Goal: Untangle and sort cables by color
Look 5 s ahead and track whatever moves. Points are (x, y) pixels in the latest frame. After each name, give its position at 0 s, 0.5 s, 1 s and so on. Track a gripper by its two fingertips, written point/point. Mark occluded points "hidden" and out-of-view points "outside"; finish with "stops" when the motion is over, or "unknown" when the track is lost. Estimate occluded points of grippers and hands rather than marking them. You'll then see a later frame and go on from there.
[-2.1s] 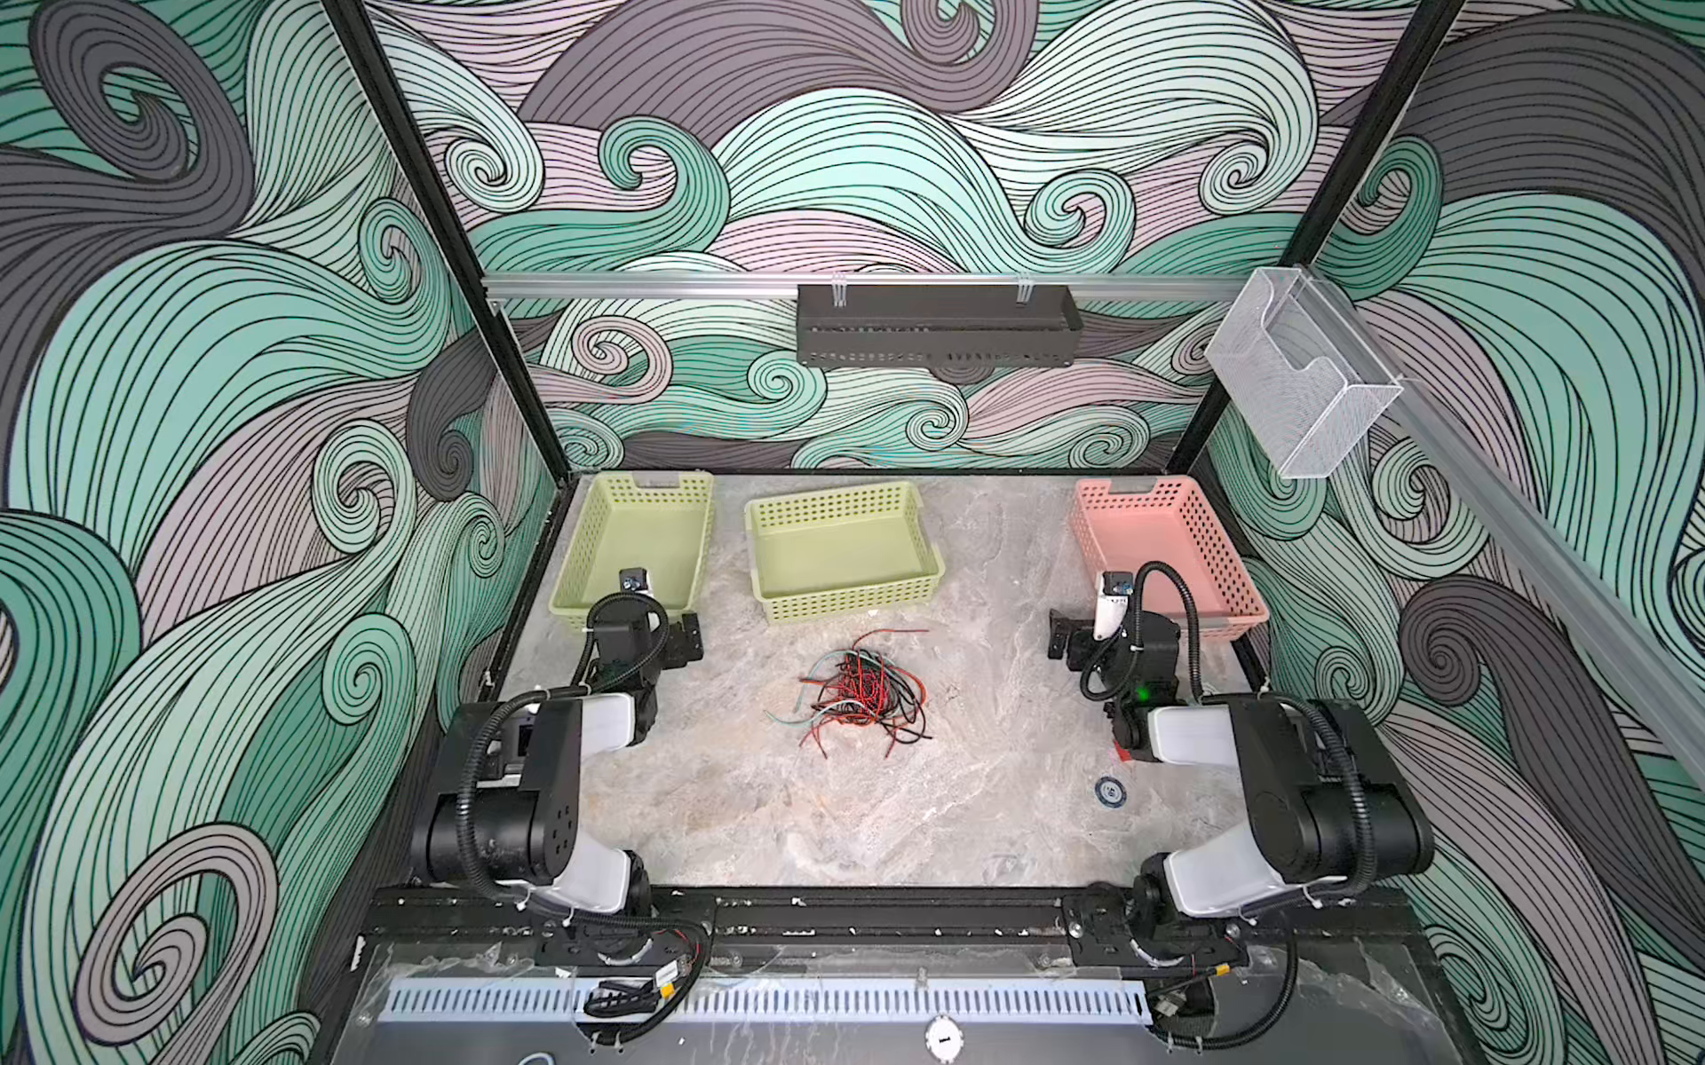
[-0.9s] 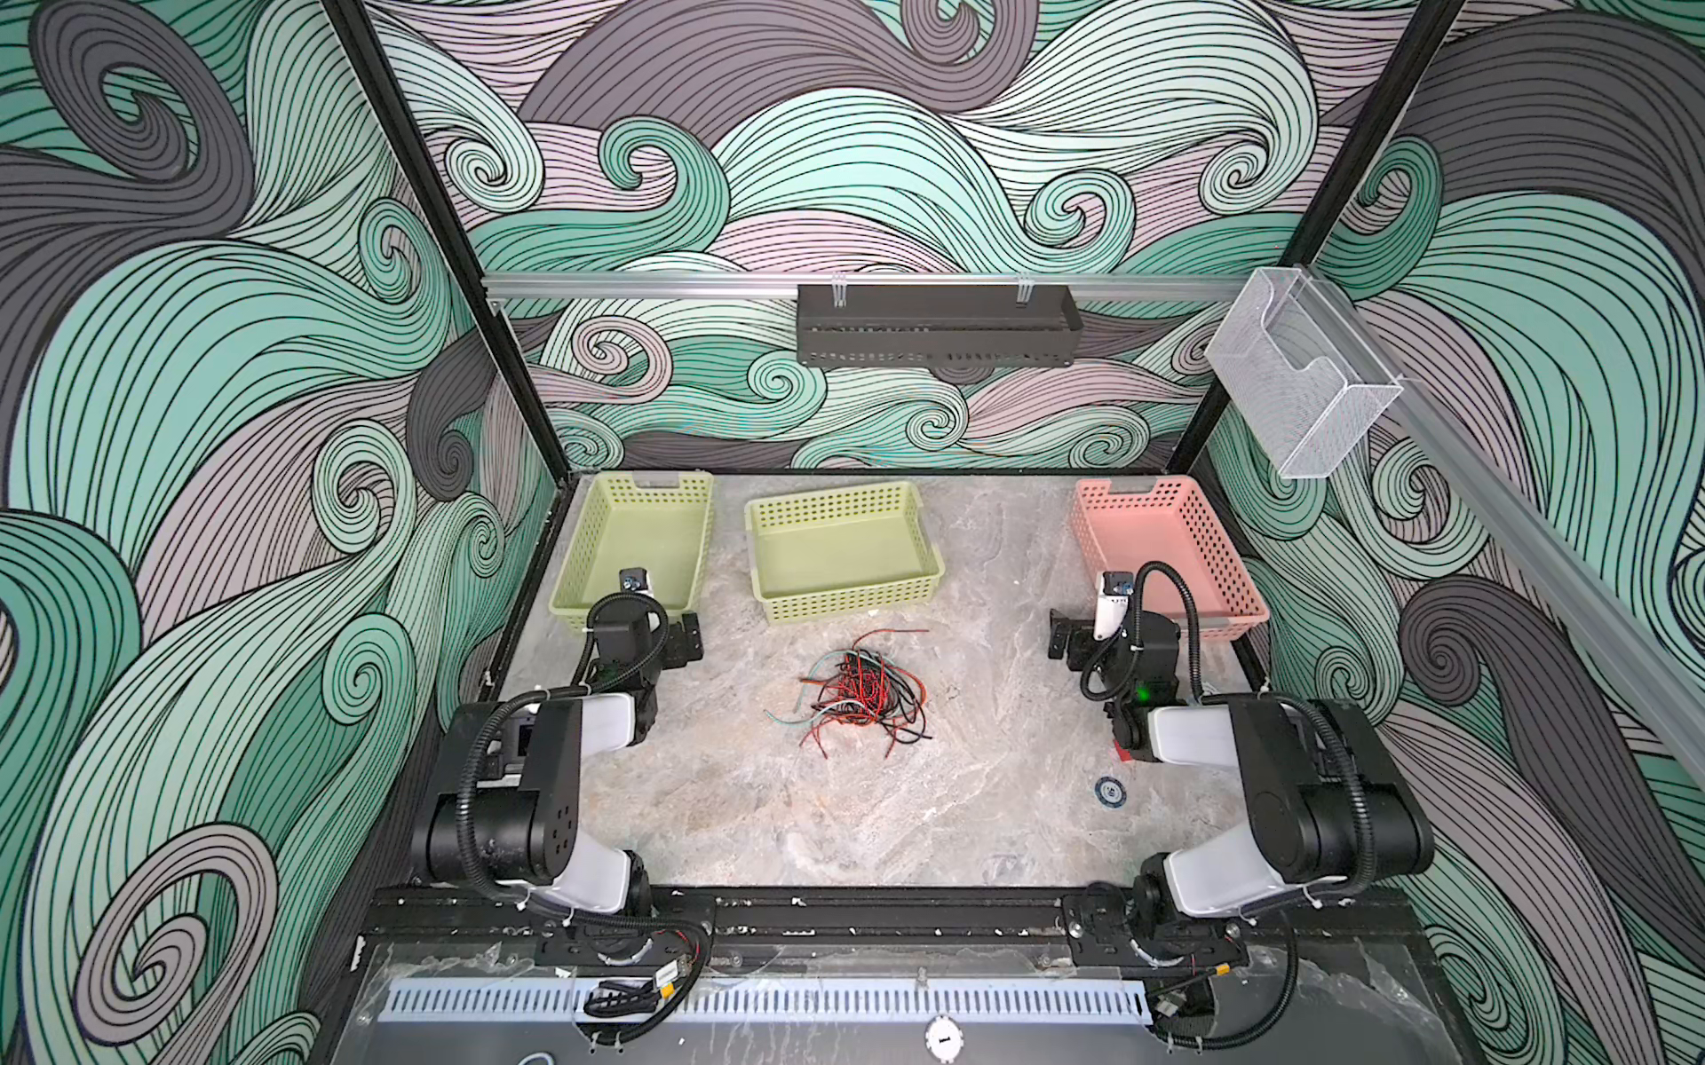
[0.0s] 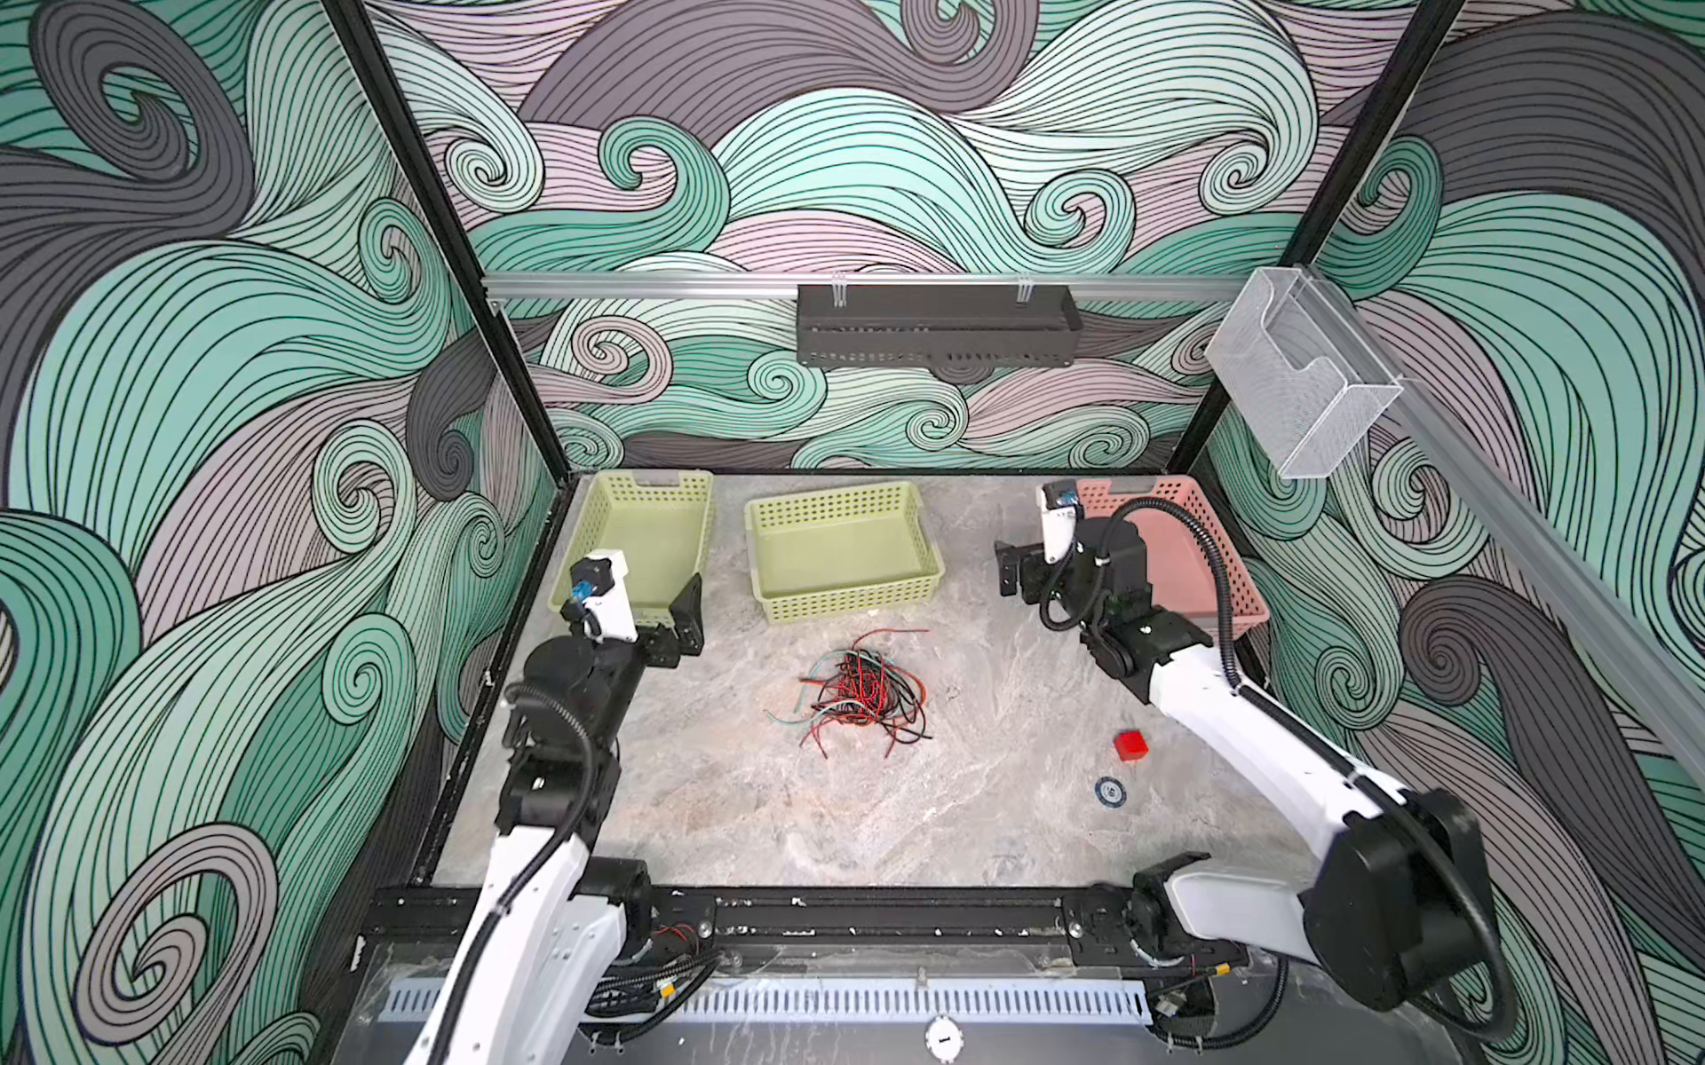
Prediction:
black cable: (877, 690) (877, 690) (877, 690) (886, 698) (922, 726) (922, 711) (932, 700) (934, 691) (928, 680) (917, 634) (906, 554)
black cable: (874, 692) (874, 692) (874, 692) (883, 700) (920, 730) (922, 716) (927, 711) (926, 706) (920, 698) (905, 687) (882, 682)
black cable: (871, 687) (871, 687) (871, 687) (880, 695) (914, 724) (916, 711) (922, 706) (921, 701) (917, 694) (904, 689) (879, 687)
black cable: (869, 695) (869, 695) (869, 695) (877, 701) (912, 724) (914, 708) (916, 706) (916, 702) (915, 699) (905, 698) (882, 700)
mint green cable: (850, 698) (850, 698) (850, 698) (860, 702) (904, 719) (906, 706) (900, 701) stops
orange-red cable: (863, 684) (863, 684) (863, 684) (873, 692) (915, 722) (919, 711) (924, 706) (923, 702) (921, 697) (910, 693) (887, 695)
red cable: (861, 698) (861, 698) (861, 698) (870, 702) (906, 718) (908, 703) (911, 703) (911, 699) (912, 698) (903, 699) (877, 703)
robot's left gripper: (621, 574)/(695, 577) (591, 677)/(629, 640) (733, 714)/(775, 682) (754, 707)/(797, 681) (750, 699)/(794, 674) (751, 699)/(795, 674) (754, 703)/(798, 677) (769, 717)/(815, 692) (773, 710)/(819, 686) (754, 691)/(802, 668) (793, 612)/(841, 616)
robot's right gripper: (1000, 543)/(1068, 530) (995, 601)/(1030, 606) (890, 698)/(913, 690) (898, 685)/(899, 685) (912, 619)/(913, 618) (888, 604)/(889, 604) (916, 639)/(940, 627) (956, 701)/(974, 698) (953, 642)/(954, 642) (919, 589)/(921, 588) (919, 394)/(921, 393)

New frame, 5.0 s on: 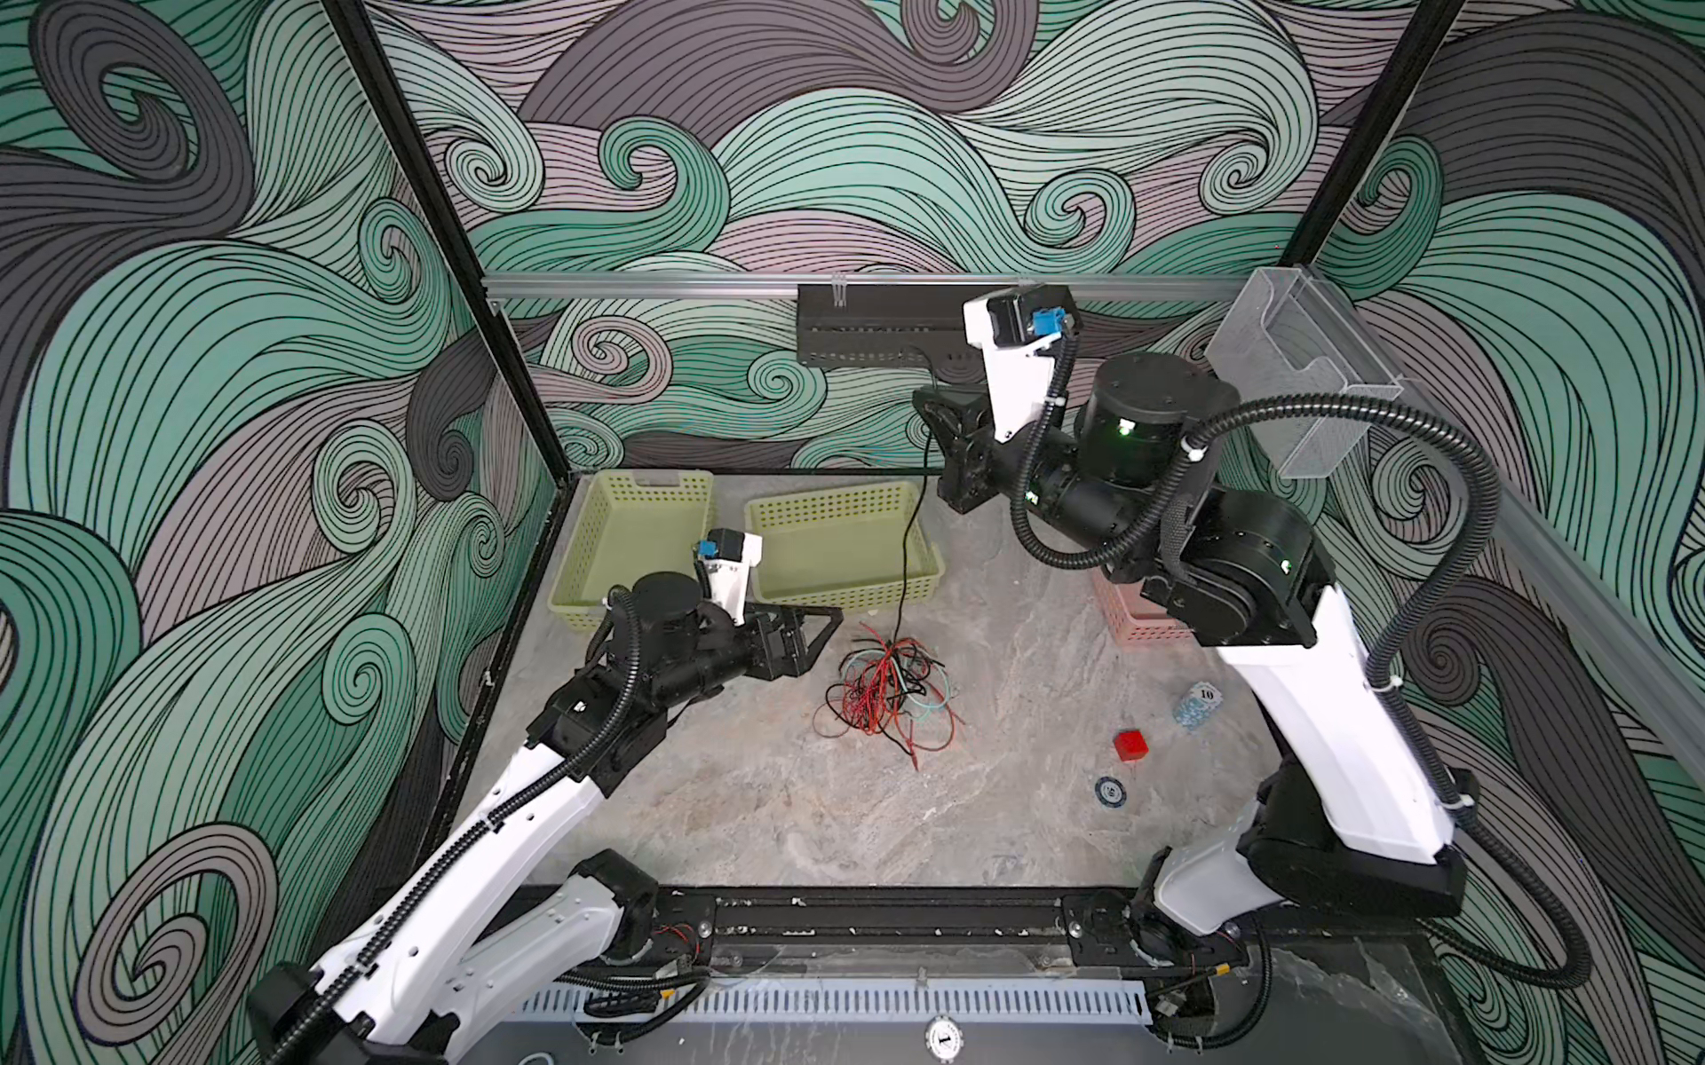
black cable: (906, 554) (895, 535) (889, 522) (883, 509) (843, 484) (849, 474) (838, 524) (843, 531) stops
black cable: (882, 700) (866, 706) (872, 729) (878, 752) stops
red cable: (877, 703) (850, 700) (868, 724) (886, 749) stops
robot's left gripper: (793, 612)/(841, 616) (895, 609)/(906, 615) (892, 588)/(894, 588) (892, 550)/(893, 550) (866, 366)/(869, 366) (871, 394)/(873, 395) (869, 456)/(871, 456) (876, 538)/(883, 538) (842, 529)/(874, 524) (789, 701)/(819, 697) (819, 730)/(838, 726)
robot's right gripper: (919, 394)/(921, 393) (906, 368)/(908, 367) (965, 516)/(1024, 501) (975, 598)/(1031, 582) (985, 593)/(1043, 583) (989, 609)/(1047, 600) (987, 625)/(1044, 616) (983, 631)/(1040, 624) (975, 640)/(1023, 632) (913, 707)/(943, 697) (898, 702)/(922, 691)

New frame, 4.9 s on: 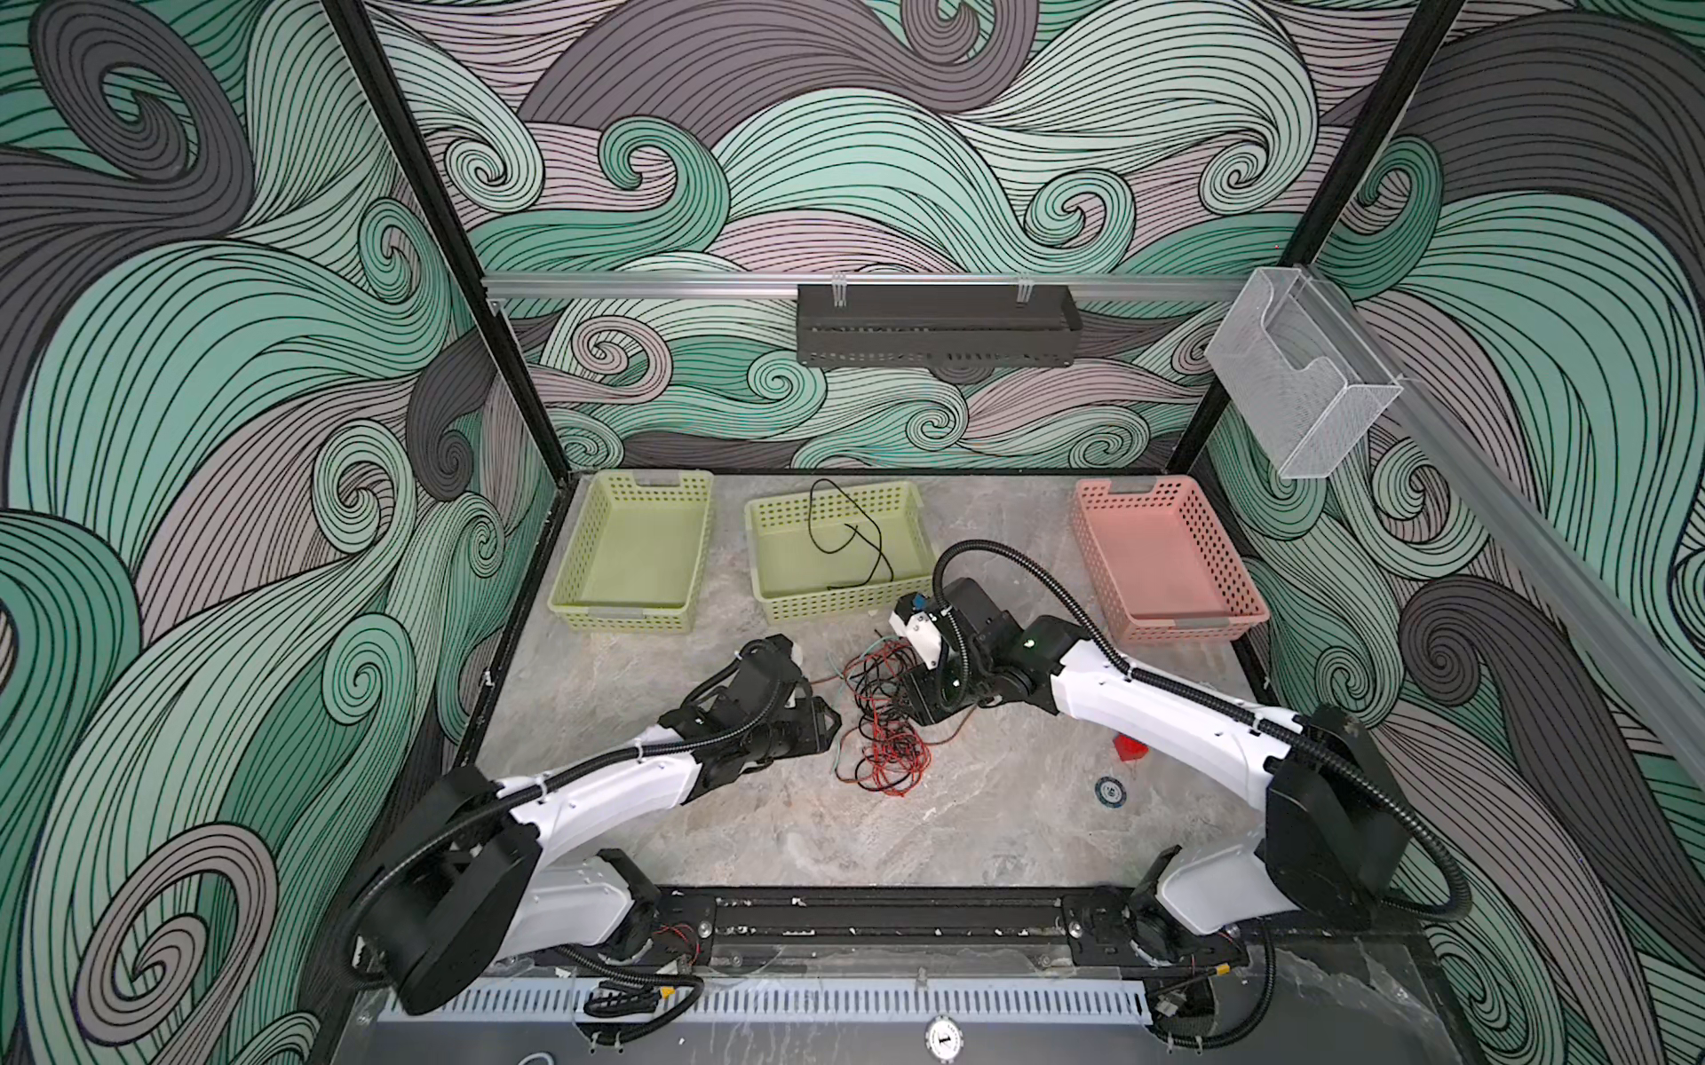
black cable: (882, 695) (882, 695) (880, 695) (843, 708) (818, 708) stops
black cable: (882, 706) (882, 706) (880, 703) (845, 711) (821, 711) stops
mint green cable: (882, 711) (882, 711) (868, 700) (845, 646) (828, 567) (815, 517) (647, 439) (643, 484) (638, 529) (634, 564) (634, 564)
orange-red cable: (890, 684) (890, 684) (888, 678) (859, 666) (834, 682) (842, 663) stops
robot's left gripper: (813, 727)/(839, 722) (826, 725)/(847, 721) (835, 693)/(836, 692) (824, 585)/(825, 586) (813, 477)/(815, 478) (746, 372)/(748, 373) (595, 285)/(598, 285) (551, 384)/(553, 384) (594, 493)/(626, 474) (711, 584)/(747, 574) (682, 647)/(736, 629)
robot's right gripper: (895, 705)/(919, 693) (903, 697)/(929, 685) (912, 680)/(940, 667) (915, 662)/(945, 649) (916, 655)/(948, 642) (929, 655)/(964, 644) (934, 650)/(968, 641) (940, 660)/(975, 651) (942, 664)/(976, 656) (930, 671)/(967, 663) (916, 621)/(951, 618)

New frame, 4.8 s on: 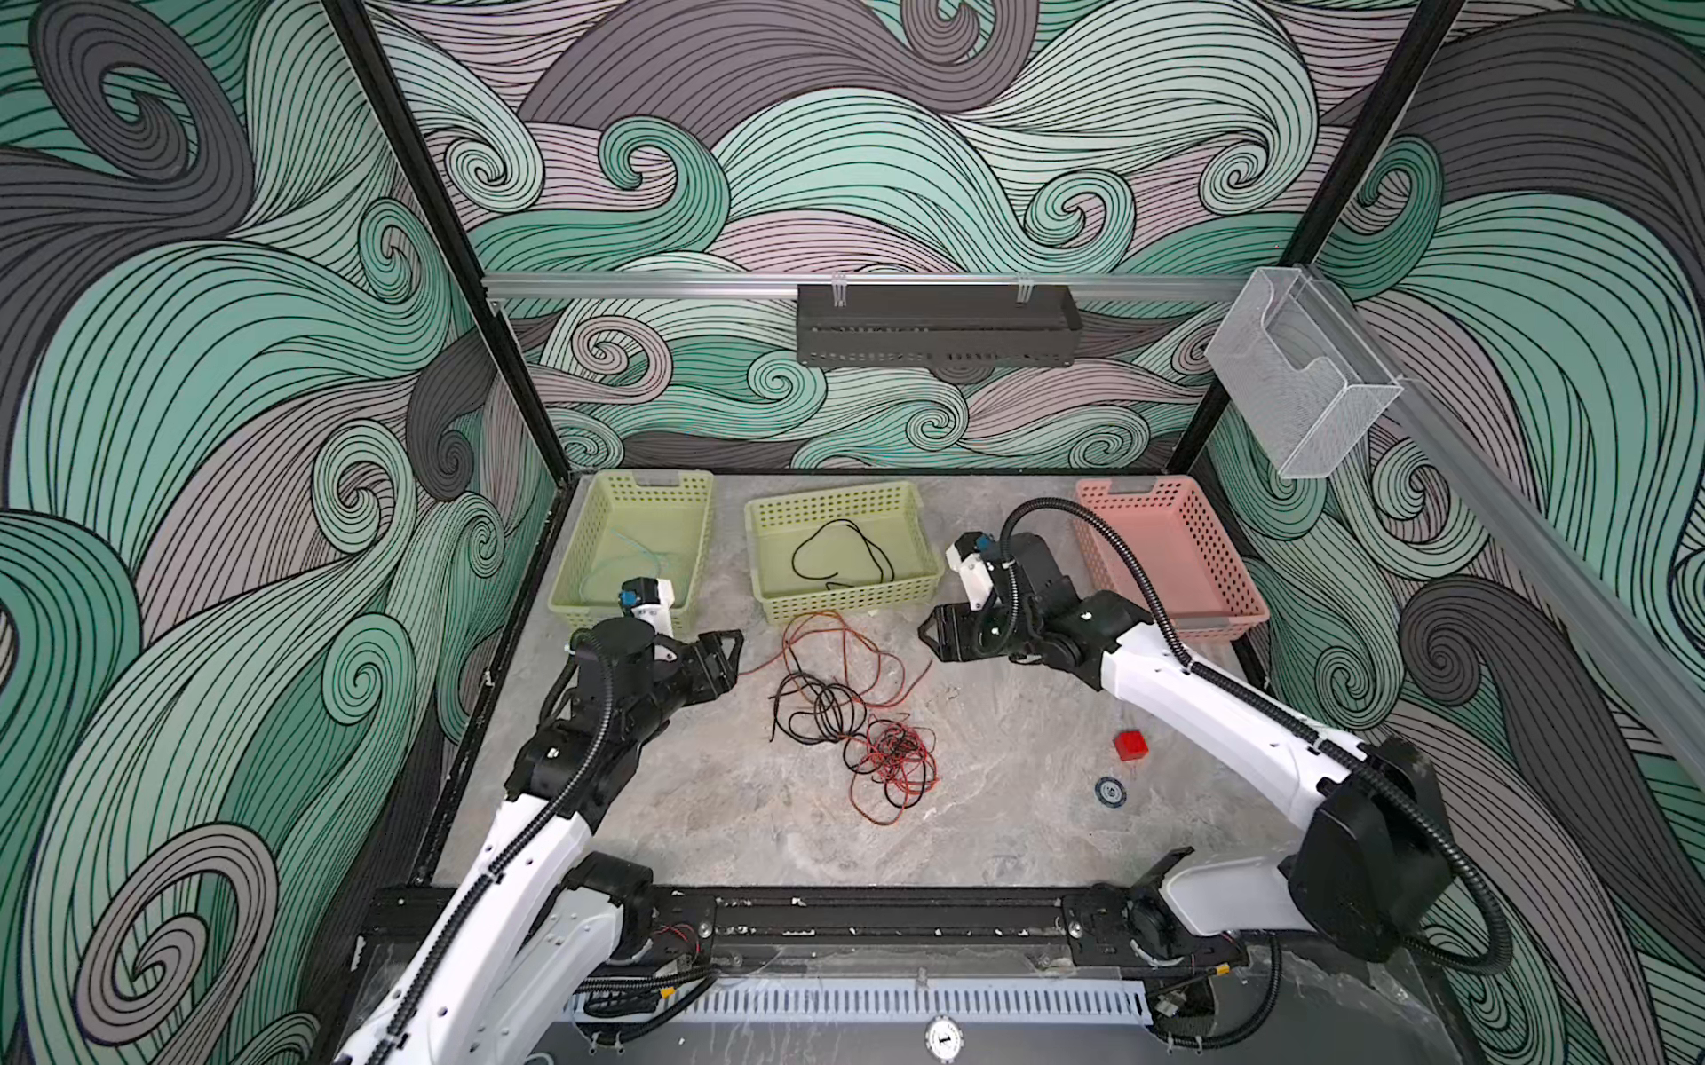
black cable: (818, 708) (818, 708) (818, 708) (818, 708) (818, 708) (818, 708) (818, 708) (818, 708) (816, 706) (815, 689) (828, 631)
robot's left gripper: (698, 647)/(739, 636) (675, 662)/(722, 642) (713, 689)/(749, 663) (761, 726)/(800, 707) (814, 722)/(820, 721) (786, 698)/(788, 698) (742, 704)/(774, 692) (749, 709)/(781, 697) (734, 728)/(775, 710) (735, 720)/(772, 703) (727, 709)/(764, 693)
robot's right gripper: (920, 632)/(956, 628) (919, 624)/(960, 618) (912, 683)/(942, 669) (900, 731)/(920, 722) (911, 717)/(924, 711) (850, 694)/(869, 682) (832, 733)/(833, 732) (824, 696)/(839, 684) (834, 725)/(835, 724) (844, 675)/(845, 674) (860, 576)/(861, 575)

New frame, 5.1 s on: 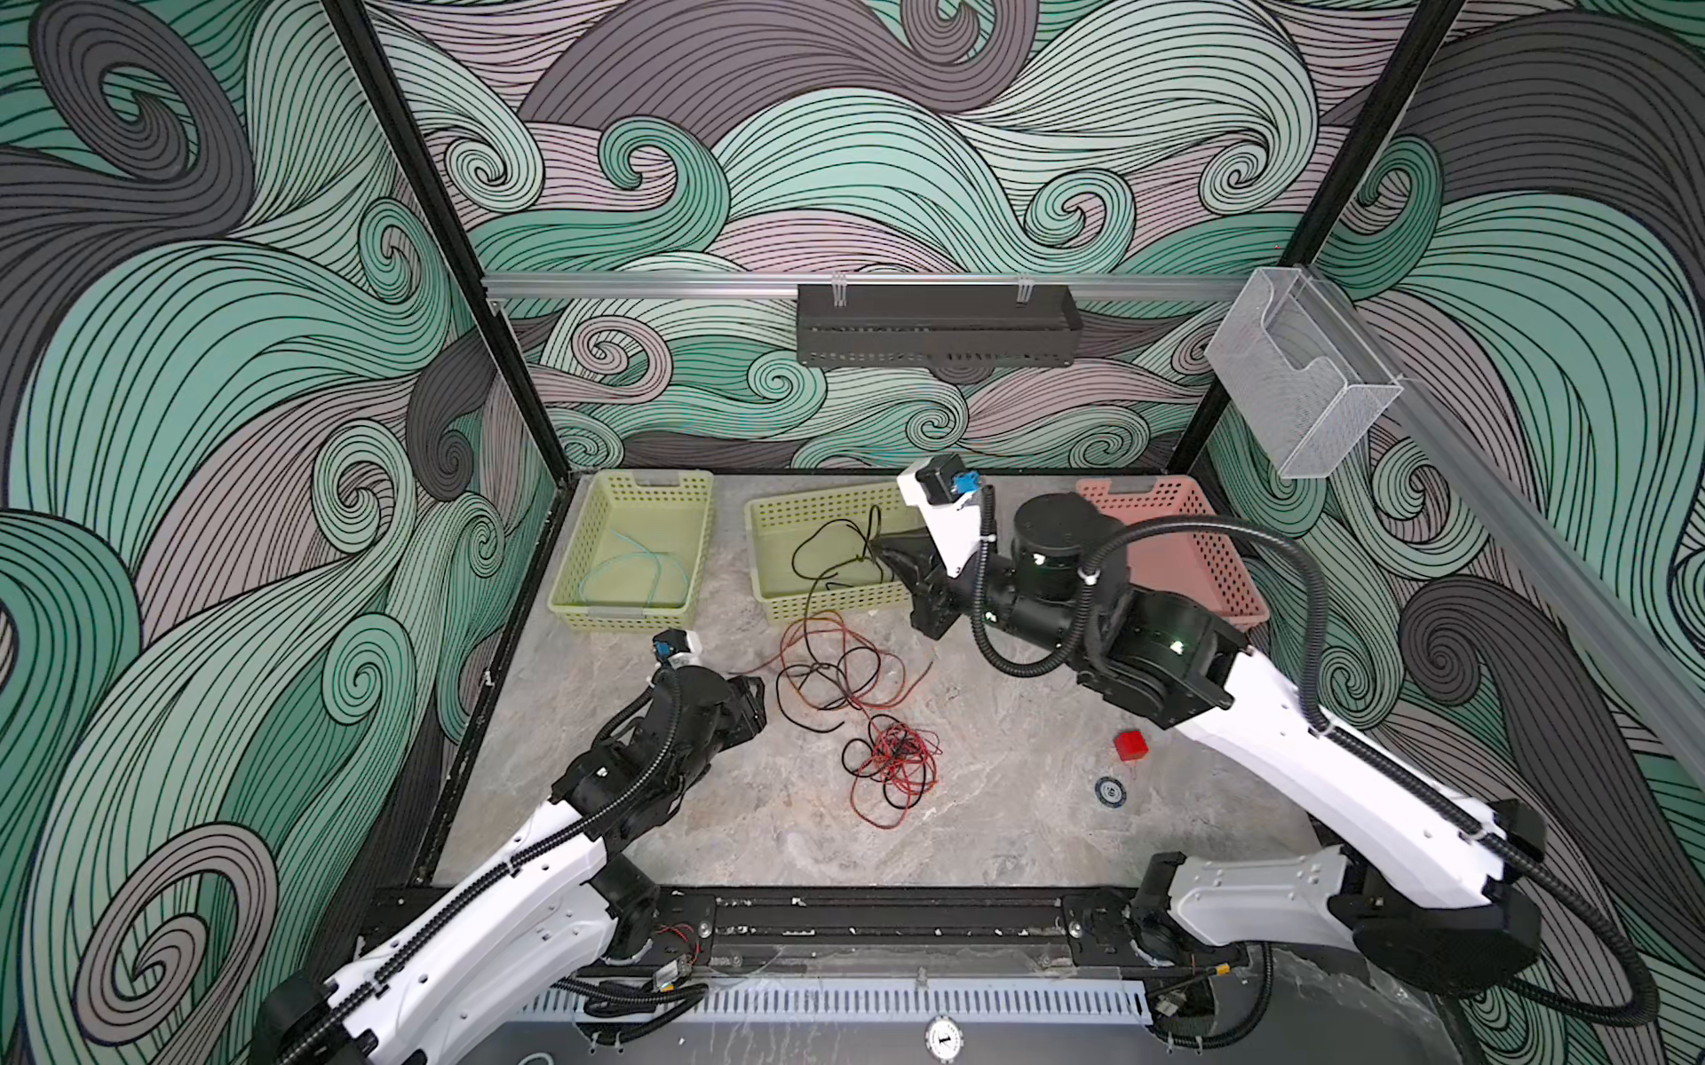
black cable: (831, 618) (858, 543) (855, 375) (850, 437) (848, 486) (841, 535) (836, 555) stops
black cable: (823, 687) (826, 684) (831, 692) (818, 692) (810, 694) (807, 695) (807, 695) (807, 695) (807, 695) (810, 686) (824, 639)
robot's left gripper: (723, 700)/(761, 684) (713, 698)/(751, 681) (711, 701)/(748, 684) (724, 695)/(763, 679) (704, 708)/(741, 690) (697, 716)/(734, 697) (700, 718)/(737, 699) (720, 738)/(758, 719) (735, 737)/(772, 718) stops
robot's right gripper: (873, 542)/(875, 541) (887, 406)/(888, 404) (924, 215)/(926, 213) (882, 302)/(884, 301) (862, 362)/(863, 361) (851, 504)/(852, 504) (858, 538)/(886, 526) (829, 706)/(855, 686) (840, 701)/(843, 698) (831, 709)/(837, 705) (834, 659)/(835, 658)

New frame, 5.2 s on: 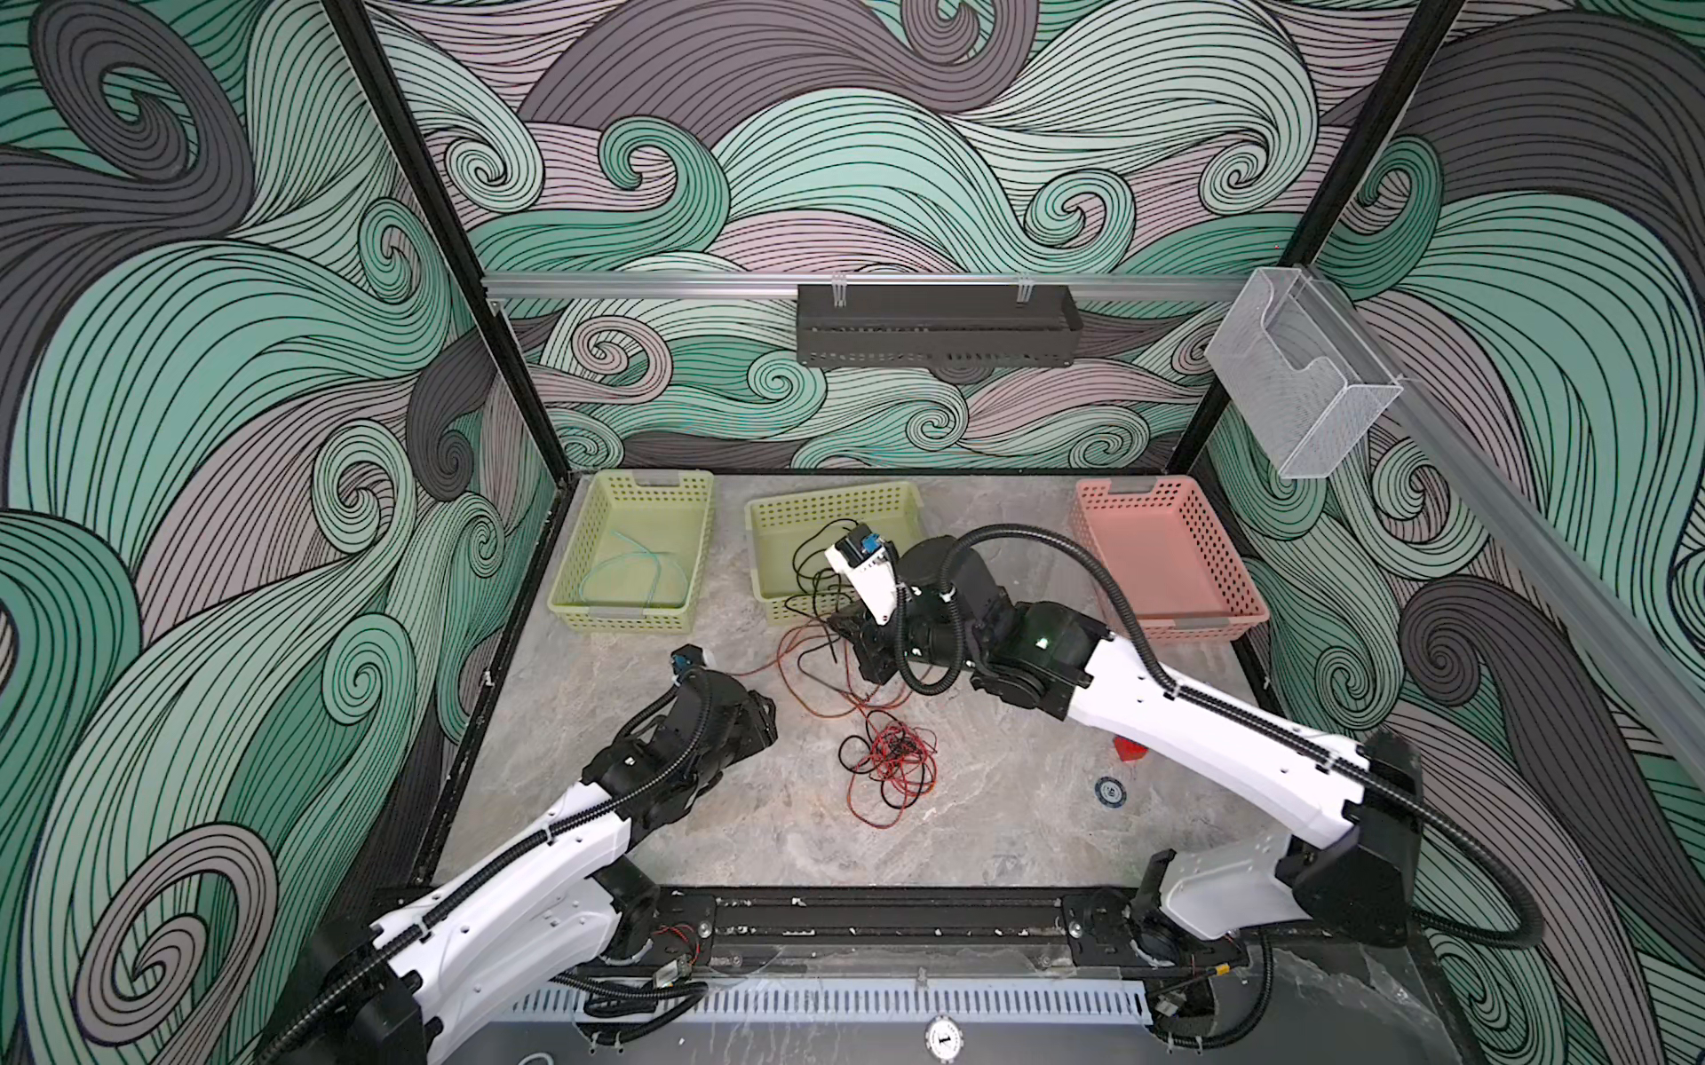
black cable: (831, 618) (834, 586) (838, 556) (855, 554) stops
black cable: (887, 761) (887, 761) (887, 761) (887, 761) (887, 761) (887, 761) (882, 757) (856, 743) (821, 724) (813, 689) (807, 695)
red cable: (892, 767) (892, 767) (892, 767) (892, 767) (892, 767) (892, 767) (887, 762) (863, 745) (841, 723) (836, 691) (828, 695)
robot's left gripper: (735, 724)/(772, 706) (740, 711)/(778, 694) (730, 717)/(767, 698) (721, 725)/(757, 705) (730, 740)/(767, 721) (837, 724)/(872, 720) (867, 747)/(876, 747) (846, 706)/(847, 706) (819, 666)/(820, 666) (810, 611)/(811, 611) (790, 654)/(791, 654)
robot's right gripper: (832, 619)/(834, 618) (839, 567)/(840, 566) (845, 539)/(846, 538) (848, 484)/(870, 475) (872, 620)/(897, 605) (916, 721)/(939, 709) (929, 754)/(930, 754) (961, 674)/(962, 674) (908, 691)/(935, 680) (890, 666)/(925, 655) (902, 639)/(934, 626)

